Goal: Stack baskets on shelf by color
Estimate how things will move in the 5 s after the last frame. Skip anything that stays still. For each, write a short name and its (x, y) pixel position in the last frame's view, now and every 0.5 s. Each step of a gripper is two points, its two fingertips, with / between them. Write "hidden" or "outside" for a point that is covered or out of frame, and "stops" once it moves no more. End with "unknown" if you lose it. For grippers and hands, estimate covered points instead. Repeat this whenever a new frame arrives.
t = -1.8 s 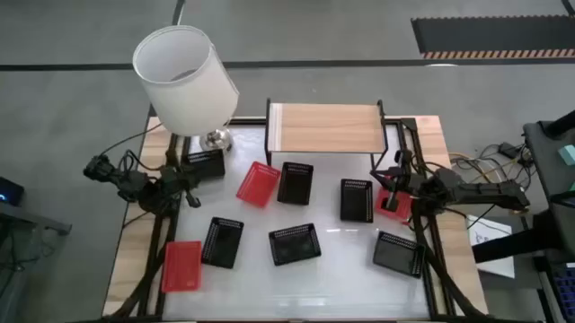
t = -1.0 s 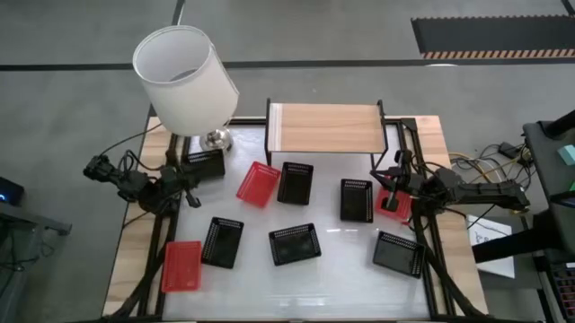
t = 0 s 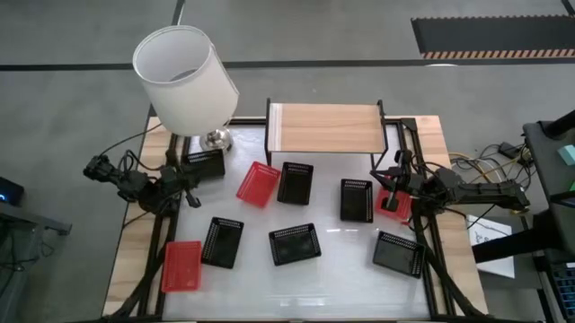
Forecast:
robot's left gripper: (213, 167)/(213, 167) (213, 167)/(213, 167) (213, 167)/(213, 167) (213, 167)/(213, 167) (212, 164)/(212, 164) (216, 172)/(216, 172) (221, 172)/(221, 172) (238, 181)/(238, 181) (250, 197)/(250, 197) (247, 226)/(247, 226) (246, 216)/(246, 216)
robot's right gripper: (363, 176)/(363, 176) (363, 176)/(363, 176) (363, 174)/(363, 174) (363, 174)/(363, 174) (363, 175)/(363, 175) (363, 175)/(363, 175) (368, 168)/(368, 168) (358, 173)/(358, 173) (333, 192)/(333, 192) (305, 201)/(305, 201) (293, 200)/(293, 199)

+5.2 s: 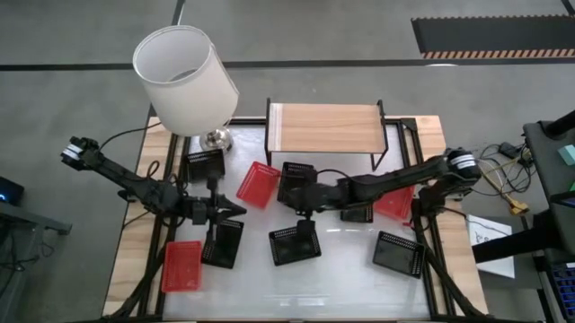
black plastic basket: (296, 183) (296, 183) (296, 183) (294, 184) (293, 188) (293, 157) (293, 127) (291, 123) stops
robot's right gripper: (284, 203)/(285, 198) (289, 208)/(290, 197) (291, 207)/(292, 197) (291, 203)/(291, 203) (294, 208)/(294, 208) (288, 185)/(288, 185) (292, 146)/(292, 146) (290, 140)/(290, 140) (289, 141)/(290, 137) (297, 128)/(297, 124) (315, 123)/(315, 123)

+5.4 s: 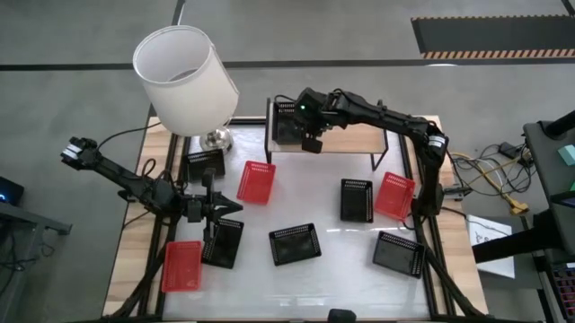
red plastic basket: (256, 182) (256, 182) (256, 182) (256, 182) (256, 182) (256, 182) (256, 182) (256, 183) (261, 186) (269, 190) (285, 184)
robot's right gripper: (308, 127)/(308, 126) (311, 136)/(311, 136) (295, 170)/(295, 170) (270, 194)/(270, 194) (270, 198)/(271, 192) (253, 205)/(254, 193) (252, 209)/(254, 198) (255, 208)/(255, 200) (258, 202)/(258, 202) (276, 208)/(276, 208) (297, 208)/(297, 208)

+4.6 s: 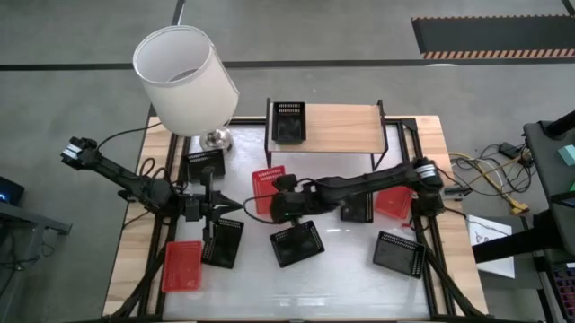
red plastic basket: (270, 190) (287, 183) (312, 153) (330, 134) (334, 129) (329, 126) (327, 125) stops
robot's right gripper: (280, 209)/(279, 209) (299, 206)/(299, 206) (320, 176)/(320, 176) (338, 152)/(338, 152) (335, 152)/(335, 152) (331, 144)/(331, 144) (328, 141)/(328, 141) (328, 142)/(328, 140) (329, 141)/(330, 137) (330, 141)/(331, 137) (332, 172)/(332, 168)

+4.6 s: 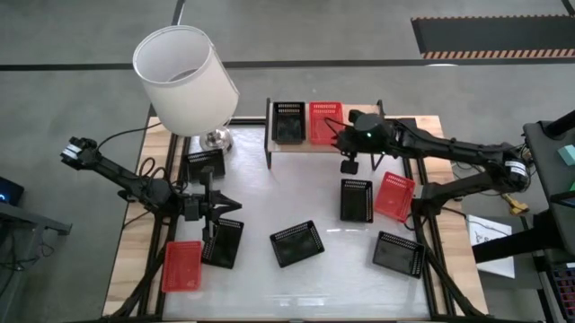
robot's right gripper: (330, 144)/(330, 140) (332, 183)/(332, 179) (352, 223)/(352, 219) (354, 231)/(354, 222) (357, 231)/(357, 224) (357, 228)/(357, 227) (356, 228)/(356, 228) (357, 218)/(357, 210) (358, 217)/(358, 207) (357, 216)/(357, 207) (355, 213)/(355, 212)

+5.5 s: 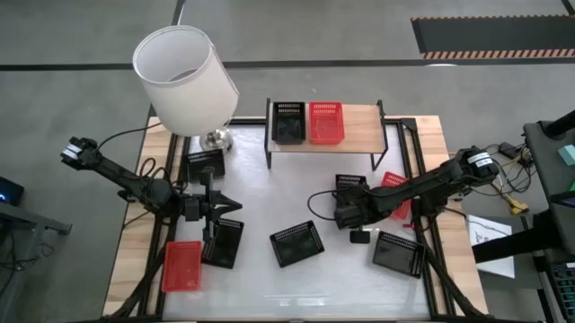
black plastic basket: (351, 196) (330, 196) (323, 170) (343, 128) (361, 112) (365, 112) (363, 118) stops
robot's right gripper: (350, 216)/(350, 216) (334, 220)/(334, 220) (326, 197)/(326, 197) (348, 144)/(348, 144) (360, 131)/(360, 130) (365, 130)/(365, 130) (363, 135)/(363, 135) (364, 139)/(364, 139) (364, 141)/(364, 139) (367, 140)/(368, 134) (368, 146)/(369, 140)

